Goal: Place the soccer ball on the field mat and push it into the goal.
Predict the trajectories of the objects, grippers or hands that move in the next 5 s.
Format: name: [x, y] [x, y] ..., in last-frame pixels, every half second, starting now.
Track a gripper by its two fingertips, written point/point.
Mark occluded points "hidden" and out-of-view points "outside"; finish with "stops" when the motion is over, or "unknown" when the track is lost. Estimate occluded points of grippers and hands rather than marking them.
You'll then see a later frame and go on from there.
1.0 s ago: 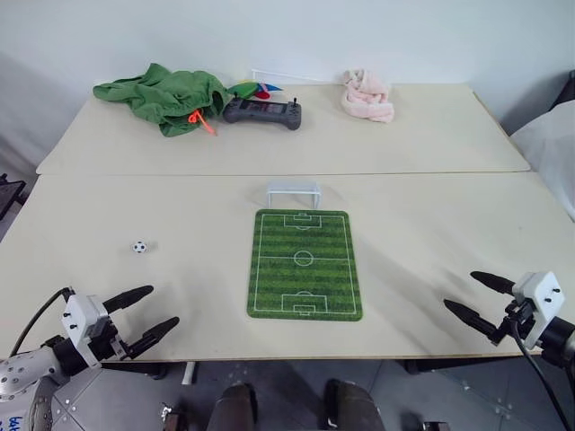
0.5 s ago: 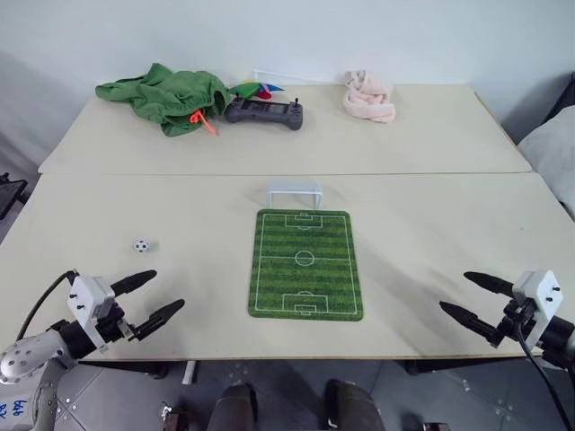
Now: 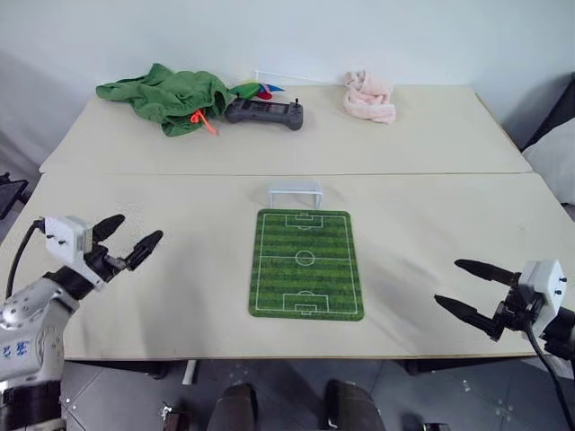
small black-and-white soccer ball: hidden [143, 245] [154, 251] [264, 266] [302, 296] [305, 301] [307, 306] [308, 304] [307, 301] [308, 301] [307, 280]
left gripper: [124, 216]/[163, 232] [138, 236]/[172, 245] [155, 246]/[168, 251] [269, 258]/[276, 271] [308, 289]/[313, 305] [312, 294]/[315, 310] [314, 298]/[317, 315] [313, 286]/[319, 320] [308, 256]/[318, 300] [311, 296]/[314, 312] [318, 290]/[320, 296]
right gripper: [455, 261]/[434, 296] [456, 262]/[436, 296] [456, 258]/[436, 293] [455, 277]/[446, 321] [453, 295]/[444, 341] [456, 292]/[444, 336] [456, 287]/[443, 330] [456, 284]/[443, 326] [457, 281]/[444, 323] [458, 283]/[444, 325] [460, 287]/[444, 327]

